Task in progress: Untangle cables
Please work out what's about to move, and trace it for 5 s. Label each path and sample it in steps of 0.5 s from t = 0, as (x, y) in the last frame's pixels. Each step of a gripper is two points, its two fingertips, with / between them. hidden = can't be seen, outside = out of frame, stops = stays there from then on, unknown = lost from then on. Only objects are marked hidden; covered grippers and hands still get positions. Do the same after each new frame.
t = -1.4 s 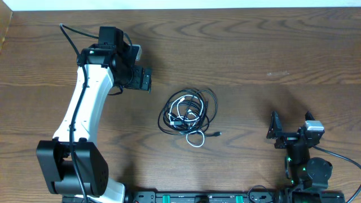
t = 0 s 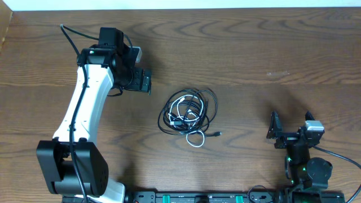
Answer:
robot's left gripper: (126, 82)/(151, 85) (126, 82)/(151, 86) (126, 82)/(151, 85) (126, 82)/(151, 85) (125, 76)/(151, 80) (125, 69)/(152, 73) stops

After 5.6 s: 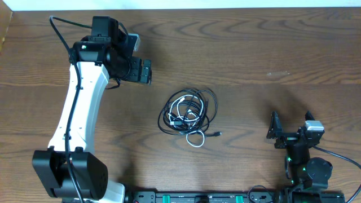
robot's left gripper: (125, 70)/(152, 74) (125, 70)/(152, 74) (125, 67)/(152, 71) (134, 69)/(160, 76) (157, 89)/(177, 105) (173, 107)/(185, 127) (181, 111)/(190, 134) (175, 103)/(190, 123) (167, 88)/(187, 102) (158, 88)/(181, 97) (157, 88)/(180, 97)
robot's right gripper: (273, 113)/(304, 113) (273, 113)/(304, 113) (273, 113)/(304, 113) (273, 113)/(304, 113) (273, 113)/(304, 113) (273, 113)/(304, 113) (273, 113)/(304, 113) (274, 112)/(305, 112) (272, 104)/(301, 105) (242, 87)/(253, 85) (200, 110)/(210, 111)

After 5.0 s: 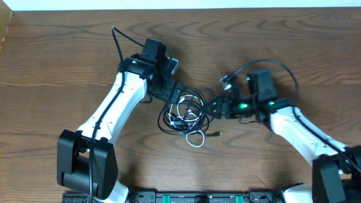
black cable: (188, 113) (188, 113) (187, 113) (186, 113) (183, 115) (183, 115) (182, 115) (179, 112) (181, 104) (192, 90) (202, 92)
white cable: (188, 117) (188, 117) (188, 117) (187, 118) (184, 121) (184, 121) (183, 120) (181, 118) (184, 110) (197, 97) (205, 94)
robot's left gripper: (157, 88)/(180, 97) (155, 87)/(178, 96) (155, 86)/(179, 95) (155, 85)/(179, 94) (155, 85)/(179, 94) (155, 85)/(179, 94) (155, 85)/(179, 94) (155, 85)/(179, 94) (155, 85)/(179, 94) (155, 85)/(179, 94) (166, 85)/(188, 94)
robot's right gripper: (200, 110)/(210, 111) (193, 118)/(207, 120) (190, 122)/(202, 123) (188, 125)/(197, 127) (185, 130)/(196, 132) (184, 131)/(195, 135) (184, 130)/(194, 133) (187, 130)/(187, 130) (185, 112)/(185, 112) (196, 91)/(196, 91) (206, 78)/(206, 78)

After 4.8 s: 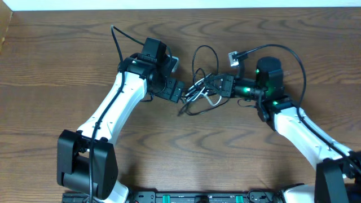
black cable: (203, 87) (201, 99) (211, 86) (215, 88) (216, 88) (219, 88) (226, 94) (222, 92) (222, 93) (222, 94) (219, 96)
white cable: (204, 92) (208, 98) (217, 81) (218, 81) (217, 82) (220, 83) (227, 90) (223, 86) (225, 87) (222, 90) (219, 92)
robot's left gripper: (159, 86)/(182, 95) (175, 83)/(195, 94) (177, 81)/(196, 92) (177, 81)/(196, 92) (176, 81)/(196, 92) (176, 81)/(196, 92) (177, 81)/(196, 92) (177, 80)/(196, 91) stops
robot's right gripper: (205, 80)/(205, 80) (209, 79)/(209, 79) (215, 89)/(215, 89) (221, 98)/(230, 101) (208, 98)/(214, 99) (216, 77)/(228, 81) (225, 95)/(239, 101) (209, 95)/(219, 97) (201, 95)/(210, 96) (220, 82)/(244, 79) (229, 93)/(232, 92)

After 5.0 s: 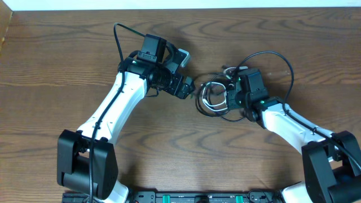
black cable: (219, 96) (214, 93) (208, 90) (204, 91) (202, 95) (200, 98) (197, 98) (194, 96) (199, 92) (207, 95) (212, 100)
white cable: (219, 92) (215, 87) (212, 81) (208, 80) (205, 84) (204, 89) (200, 92) (197, 93) (202, 88) (209, 93) (214, 97)
robot's left gripper: (175, 78)/(195, 89) (180, 76)/(198, 89) (189, 70)/(204, 90) (193, 75)/(206, 97) (197, 81)/(202, 91) (199, 85)/(200, 86) (199, 85)/(200, 86) (196, 82)/(197, 83) (201, 78)/(202, 78) (215, 86)/(215, 87) (217, 86)/(217, 87)
robot's right gripper: (229, 93)/(232, 92) (232, 82)/(232, 82) (223, 80)/(223, 80) (216, 82)/(216, 82) (213, 85)/(213, 85) (214, 87)/(215, 86) (214, 99)/(233, 77) (211, 101)/(227, 77) (207, 97)/(219, 74) (209, 89)/(216, 77) (215, 82)/(215, 82)

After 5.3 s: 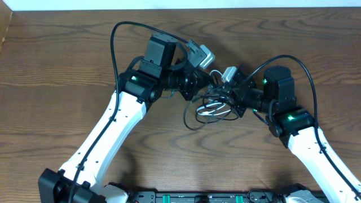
black cable: (212, 105) (214, 108) (213, 105) (212, 104) (214, 107) (216, 106) (217, 105) (222, 100) (225, 97) stops
white cable: (214, 99) (215, 104) (214, 100) (214, 99) (214, 103) (215, 101) (215, 100) (218, 97) (223, 96) (225, 99) (225, 100)
robot's left gripper: (212, 79)/(213, 80) (206, 74)/(207, 74) (204, 80)/(205, 81) (204, 80)/(205, 81) (214, 84)/(215, 85) (215, 84)/(215, 85) (224, 77)/(225, 77) (216, 82)/(217, 83) (198, 71)/(199, 72) (205, 69)/(206, 69) (213, 72)/(213, 73)
robot's right gripper: (215, 89)/(215, 89) (215, 93)/(215, 92) (215, 90)/(215, 89) (215, 87)/(215, 87) (215, 86)/(215, 86) (216, 85)/(216, 85) (219, 80)/(219, 80) (224, 76)/(224, 76) (231, 75)/(231, 75) (231, 78)/(231, 78) (232, 80)/(232, 80)

